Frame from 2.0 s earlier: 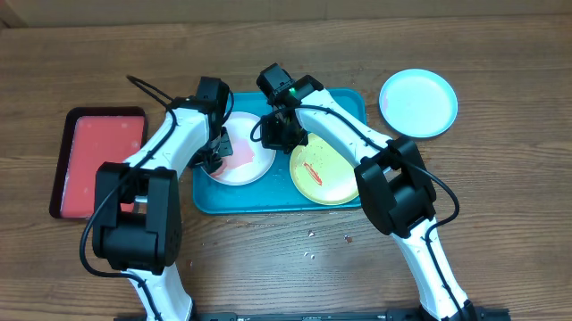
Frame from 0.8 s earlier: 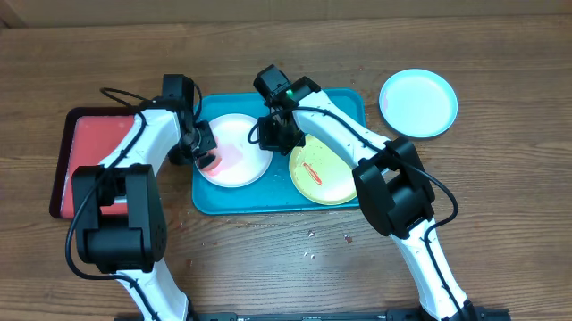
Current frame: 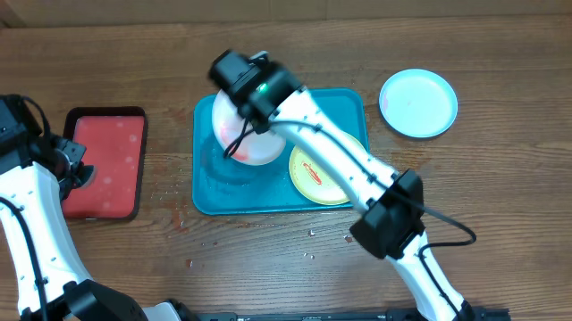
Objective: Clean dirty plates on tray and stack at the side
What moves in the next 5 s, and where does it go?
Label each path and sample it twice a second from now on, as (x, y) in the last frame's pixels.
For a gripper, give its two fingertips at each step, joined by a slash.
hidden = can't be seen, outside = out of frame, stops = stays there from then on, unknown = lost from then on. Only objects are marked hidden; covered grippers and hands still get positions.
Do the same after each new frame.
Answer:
white plate: (249, 127) (259, 118) (291, 91) (393, 69) (425, 89) (419, 102) stops
yellow plate: (329, 167) (329, 167) (329, 167) (329, 167) (329, 167) (329, 167) (329, 167) (317, 168) (297, 169) (286, 165) (268, 158)
green and pink sponge: (81, 176) (81, 176) (81, 176) (83, 174) (83, 174) (83, 173) (83, 172) (108, 159) (153, 141) (216, 148) (261, 159)
robot's left gripper: (67, 169)/(67, 169) (65, 171)/(65, 171) (66, 171)/(66, 170) (67, 169)/(67, 168) (67, 168)/(67, 168) (67, 168)/(67, 167) (66, 167)/(66, 166) (72, 163)/(72, 162) (144, 128)/(145, 128) (219, 136)/(219, 136) (274, 150)/(274, 150)
robot's right gripper: (287, 108)/(287, 108) (276, 93)/(276, 93) (325, 74)/(325, 74) (468, 76)/(468, 76) (462, 107)/(462, 107) (398, 94)/(425, 100) (341, 150)/(363, 136) (343, 152)/(349, 149) (330, 166)/(344, 161) (325, 158)/(327, 158) (304, 156)/(305, 156)

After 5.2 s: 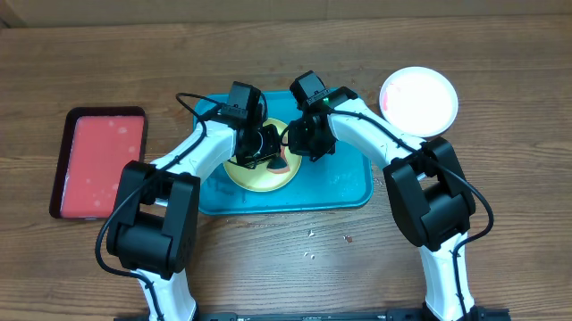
yellow plate: (262, 155) (261, 154) (260, 153) (259, 152) (259, 151) (259, 151) (270, 135) (278, 118) (261, 111) (278, 107) (365, 101)
green and pink sponge: (275, 163) (258, 160) (241, 157) (219, 148) (138, 157) (108, 174) (105, 176) stops
robot's left gripper: (273, 153)/(274, 153) (230, 155)/(230, 155) (252, 146)/(252, 145) (207, 138)/(207, 138) (111, 146)/(111, 146) (91, 173)/(103, 159) (91, 159)/(111, 134) (89, 163)/(116, 128) stops
robot's right gripper: (303, 154)/(306, 154) (304, 154)/(306, 154) (305, 153)/(307, 153) (303, 154)/(303, 154) (303, 154)/(303, 154) (302, 153)/(303, 154) (309, 149)/(309, 149) (306, 99)/(306, 99) (273, 93)/(273, 93) (305, 84)/(305, 84) (456, 80)/(456, 80)

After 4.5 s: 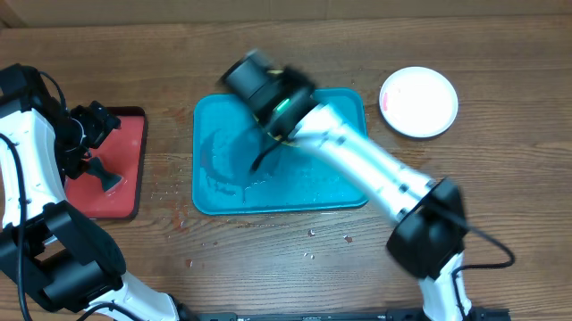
yellow plate: (278, 107) (365, 101) (418, 99) stops
robot's right gripper: (305, 84)/(305, 84) (456, 80)/(456, 80) (440, 99)/(476, 110) (458, 76)/(504, 84) (407, 134)/(448, 130) (406, 138)/(447, 134) (401, 149)/(443, 139) (400, 177)/(446, 158) (404, 180)/(454, 165) (423, 177)/(475, 176) (426, 177)/(479, 177)

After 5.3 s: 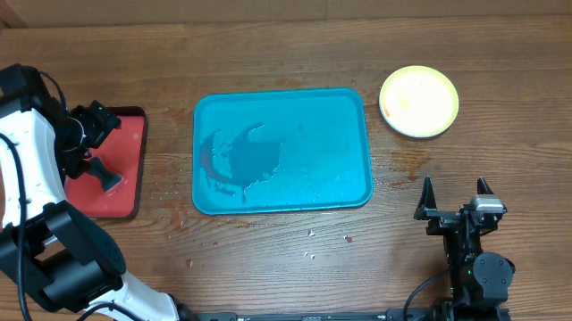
robot's left gripper: (89, 163)/(117, 127) (89, 163)/(117, 127) (91, 156)/(122, 121) (150, 154)/(202, 153) (154, 178)/(207, 184) (149, 181)/(201, 183) (137, 196)/(183, 186) (147, 191)/(196, 189) stops

